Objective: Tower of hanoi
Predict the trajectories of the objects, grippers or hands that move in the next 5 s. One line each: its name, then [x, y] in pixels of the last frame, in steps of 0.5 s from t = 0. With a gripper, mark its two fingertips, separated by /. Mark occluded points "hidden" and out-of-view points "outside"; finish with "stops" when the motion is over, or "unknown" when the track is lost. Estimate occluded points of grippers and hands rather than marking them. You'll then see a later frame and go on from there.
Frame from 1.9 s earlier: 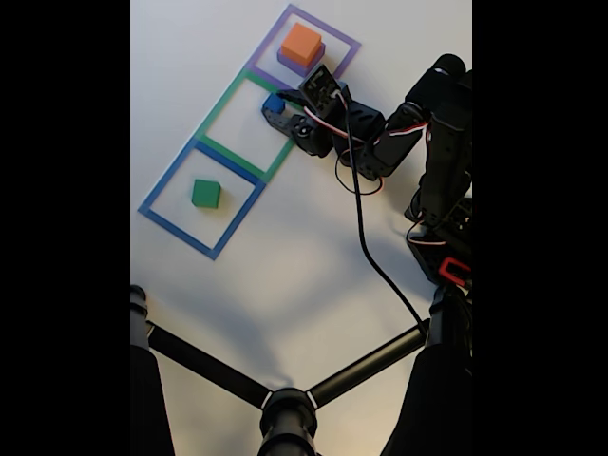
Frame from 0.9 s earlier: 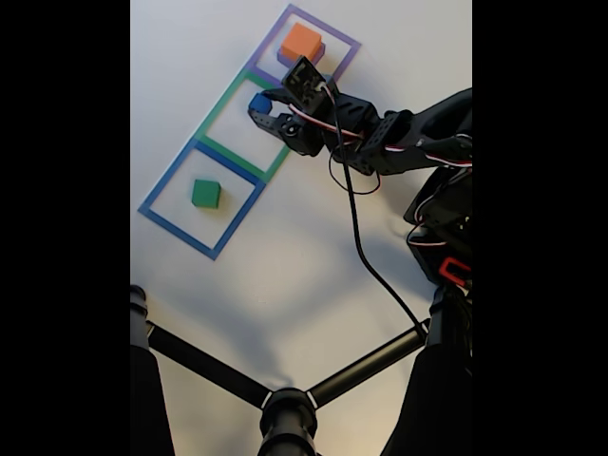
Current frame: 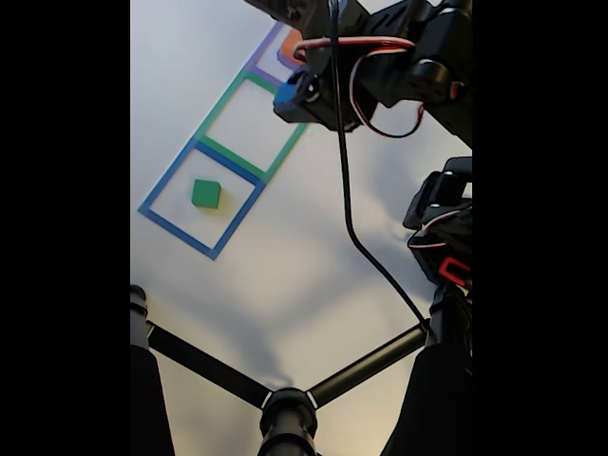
small blue cube: [286, 96] [283, 137] [241, 155] [219, 168] [211, 179] [206, 187] stops
black robot gripper: [276, 107]/[290, 85] [273, 150]/[283, 123] [231, 166]/[239, 142] [210, 177]/[217, 154] [203, 189]/[208, 166] [198, 197]/[202, 174] [194, 204]/[200, 175] [183, 210]/[191, 169] [200, 152]/[206, 124] [286, 69]/[292, 55] [349, 32]/[357, 23]

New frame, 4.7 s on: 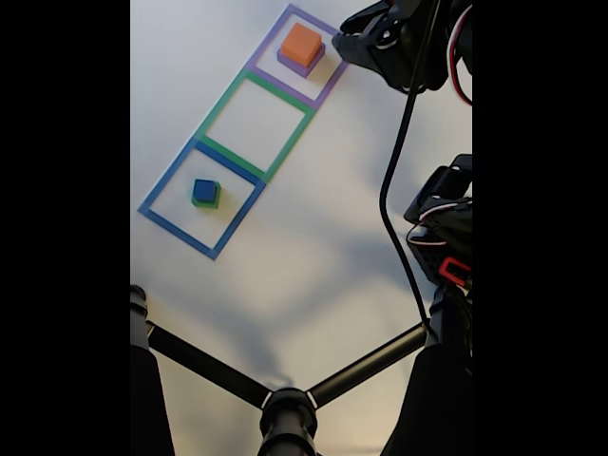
black robot gripper: [333, 41]/[341, 28] [359, 27]/[368, 19] [356, 25]/[378, 14] [311, 44]/[361, 14] [298, 55]/[352, 19] [286, 66]/[343, 25] [282, 66]/[339, 23] [277, 66]/[334, 21] [272, 67]/[328, 21] [268, 68]/[321, 24] [268, 62]/[317, 24]

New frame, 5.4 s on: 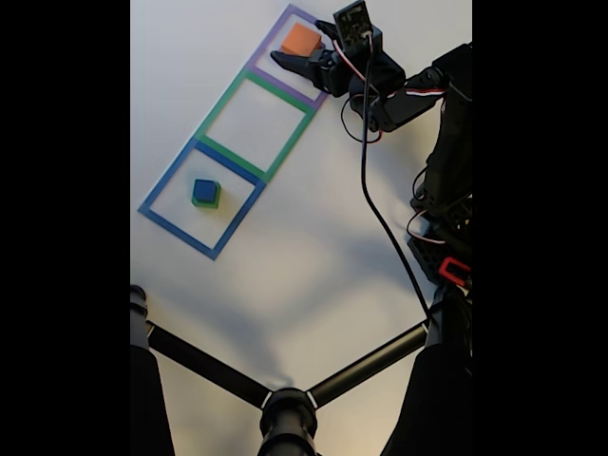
orange cube: [301, 45] [302, 44] [302, 43] [299, 39] [294, 28] [289, 16] [306, 26] [331, 77] [289, 103] [270, 110] [264, 113]
black robot gripper: [272, 54]/[316, 24] [273, 50]/[314, 23] [275, 49]/[313, 23] [275, 49]/[312, 22] [272, 38]/[307, 12] [269, 27]/[302, 2] [289, 42]/[320, 13] [314, 97]/[347, 61] [273, 117]/[300, 85] [254, 124]/[277, 92] [248, 127]/[271, 95]

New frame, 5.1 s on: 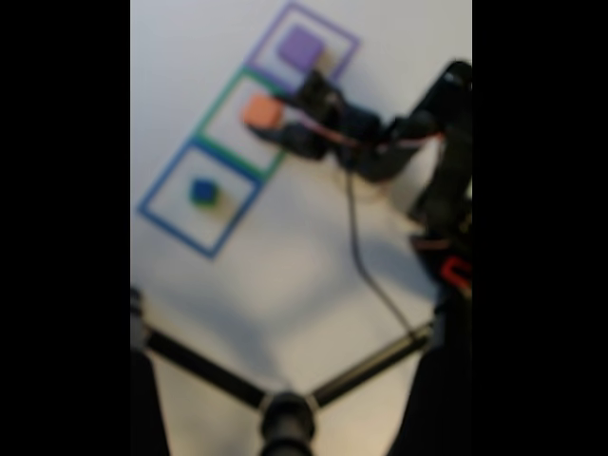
orange cube: [263, 113] [263, 120] [262, 127] stops
black robot gripper: [247, 127]/[271, 95] [248, 134]/[270, 103] [247, 140]/[268, 109] [241, 137]/[264, 102] [252, 96]/[267, 75] [302, 98]/[310, 80] [283, 143]/[296, 107] [263, 187]/[283, 134] [240, 201]/[255, 143] [229, 211]/[243, 151] [216, 211]/[228, 152]

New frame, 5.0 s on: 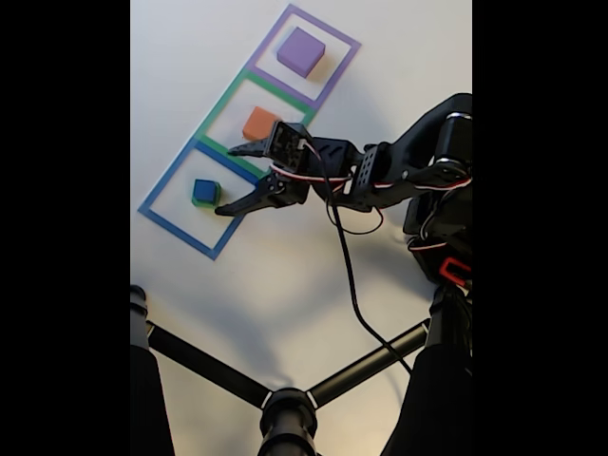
small blue cube: [204, 191] [204, 191] [204, 191] [204, 190] [204, 188] [202, 179] [210, 130] [303, 52] [365, 13] [349, 15] [330, 25]
black robot gripper: [216, 211]/[228, 152] [202, 220]/[212, 161] [198, 220]/[206, 169] [196, 214]/[203, 172] [196, 204]/[203, 173] [193, 189]/[199, 165] [200, 141]/[208, 116] [290, 65]/[306, 40] [351, 24]/[370, 2] [338, 24]/[356, 4] [318, 31]/[339, 15]

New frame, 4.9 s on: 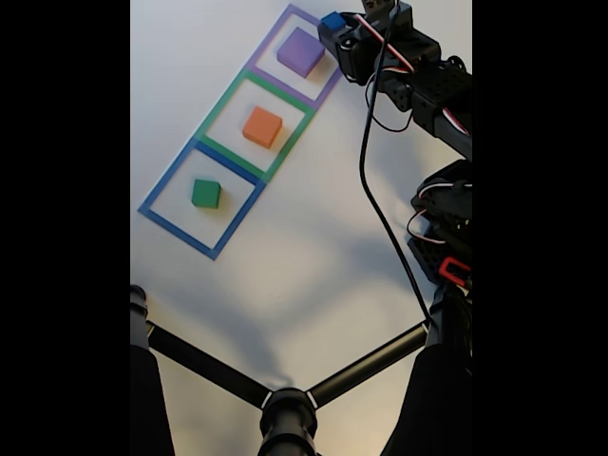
small blue cube: [333, 24] [321, 29] [312, 35] [308, 40] stops
black robot gripper: [320, 30]/[341, 14] [308, 34]/[329, 20] [300, 39]/[319, 25] [296, 45]/[314, 31] [280, 37]/[307, 18] [300, 38]/[319, 23] [328, 78]/[337, 66] [313, 130]/[324, 103] [275, 178]/[293, 126] [252, 207]/[269, 142] [239, 224]/[249, 155]

